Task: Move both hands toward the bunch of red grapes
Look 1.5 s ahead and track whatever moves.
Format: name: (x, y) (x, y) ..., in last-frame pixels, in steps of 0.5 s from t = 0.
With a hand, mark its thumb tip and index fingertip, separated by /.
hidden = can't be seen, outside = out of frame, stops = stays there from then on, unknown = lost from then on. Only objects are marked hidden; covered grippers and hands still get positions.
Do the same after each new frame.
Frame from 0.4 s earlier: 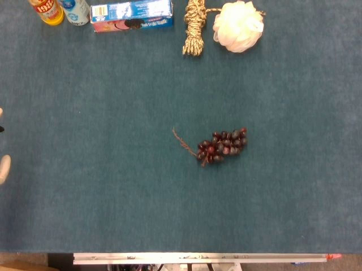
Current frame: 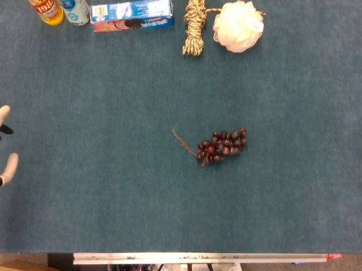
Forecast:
left robot hand: (15, 155)/(8, 107) (54, 155)/(64, 112) (85, 161)/(102, 122) (97, 168)/(116, 130)
right robot hand: outside (317, 148)/(297, 116) (294, 164)/(266, 140) (283, 176)/(252, 154)

